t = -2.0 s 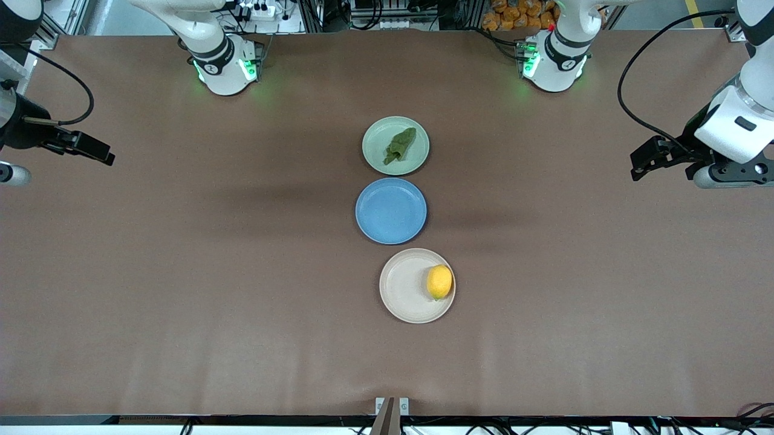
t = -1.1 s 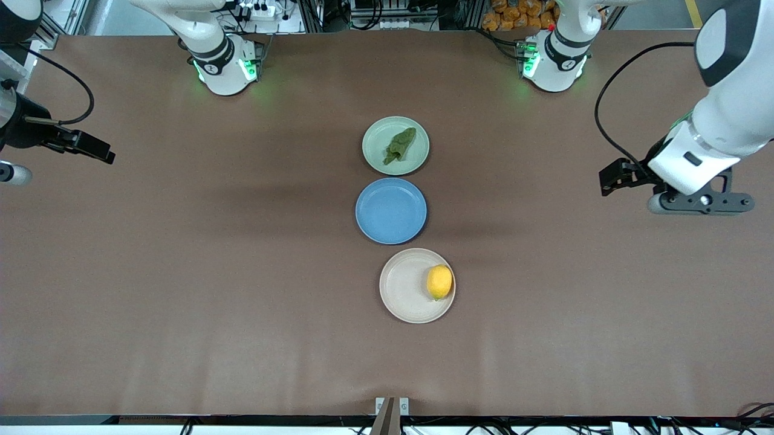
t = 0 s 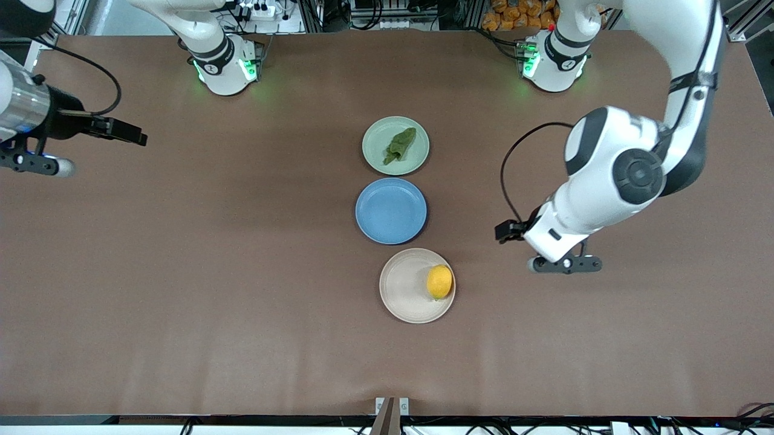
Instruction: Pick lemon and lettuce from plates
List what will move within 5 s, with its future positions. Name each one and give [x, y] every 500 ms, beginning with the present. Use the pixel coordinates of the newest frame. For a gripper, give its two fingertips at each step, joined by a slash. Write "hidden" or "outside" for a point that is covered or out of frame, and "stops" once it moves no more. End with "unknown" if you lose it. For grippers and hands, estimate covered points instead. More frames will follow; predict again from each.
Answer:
yellow lemon: [440, 283] [440, 283] [440, 283] [440, 283] [440, 283] [436, 285] [439, 289] [465, 278] [505, 265] [537, 263] [549, 263]
robot's left gripper: [502, 240]/[540, 240] [462, 265]/[496, 264] [431, 267]/[464, 272] [420, 277]/[452, 282] [419, 281]/[451, 285] [424, 284]/[444, 285] [426, 289]/[447, 290] [452, 282]/[475, 281] [490, 270]/[513, 269] [526, 270]/[549, 268] [537, 268]/[559, 266]
robot's right gripper: [104, 133]/[145, 141] [150, 126]/[192, 134] [173, 123]/[215, 128] [204, 121]/[246, 127] [243, 124]/[283, 131] [286, 130]/[325, 138] [320, 136]/[355, 147] [353, 142]/[384, 155] [360, 148]/[388, 161] [372, 142]/[399, 157] [382, 139]/[407, 153]

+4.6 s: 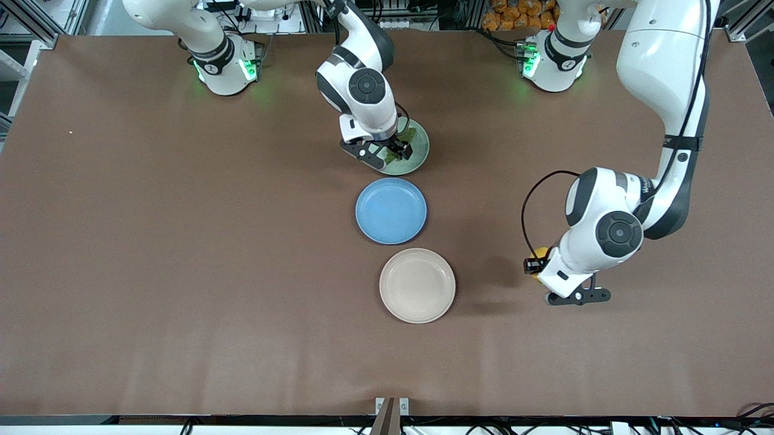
green lettuce leaf: [400, 145] [400, 145] [400, 145] [400, 145] hidden hidden hidden [315, 129] [258, 125] [218, 137] [180, 163]
robot's left gripper: [532, 271]/[555, 269] [539, 268]/[561, 266] [542, 268]/[568, 266] [542, 267]/[575, 262] [552, 258]/[584, 252] [541, 235]/[573, 230] [539, 219]/[571, 214] [551, 205]/[585, 199] [560, 213]/[596, 208] [573, 215]/[614, 213] [592, 196]/[640, 198]
robot's right gripper: [375, 141]/[401, 156] [383, 138]/[408, 153] [384, 141]/[409, 155] [391, 148]/[401, 154] [390, 150]/[391, 151] [385, 150]/[386, 150] [352, 142]/[353, 142] [314, 141]/[315, 142] [255, 138]/[256, 139] [211, 148]/[212, 148] [172, 177]/[173, 178]

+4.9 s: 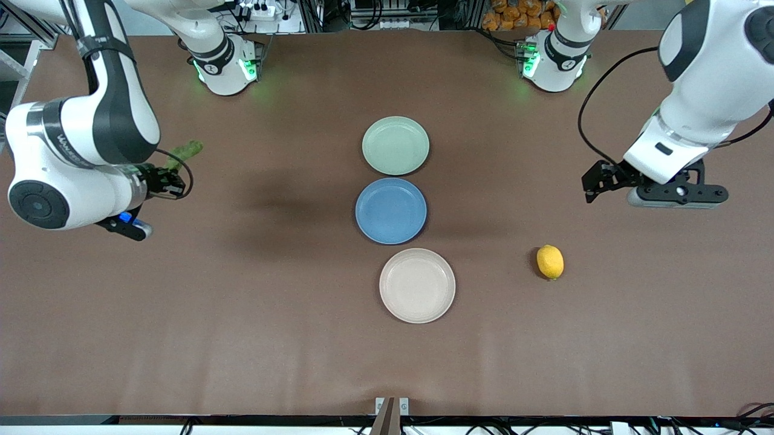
green lettuce leaf: [179, 158] [188, 184] [195, 195] [201, 201] [208, 207] [214, 211] stops
robot's left gripper: [590, 199]/[636, 201] [605, 180]/[655, 182] [617, 160]/[670, 162] [627, 142]/[680, 142] [625, 137]/[678, 137] [624, 140]/[677, 141] stops
robot's right gripper: [173, 173]/[174, 173] [183, 196]/[184, 196] [189, 207]/[190, 207] [199, 212]/[199, 212] [199, 214]/[200, 214] [193, 210]/[203, 214] [157, 202]/[189, 214] [141, 196]/[175, 209] [128, 186]/[166, 199] [115, 178]/[157, 187] [95, 163]/[140, 170]

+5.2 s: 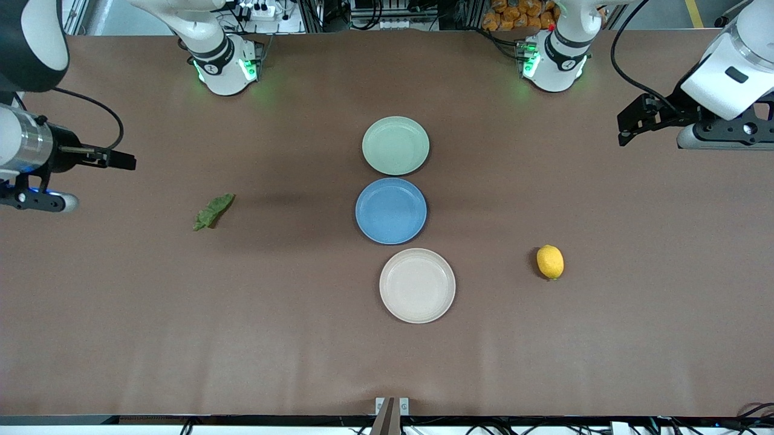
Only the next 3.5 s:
robot's right gripper: [88, 158]/[134, 165] [77, 148]/[124, 156] [81, 149]/[127, 155] [74, 148]/[121, 155] [65, 143]/[113, 151] [60, 148]/[108, 156] [57, 153]/[104, 162] [48, 154]/[95, 164]

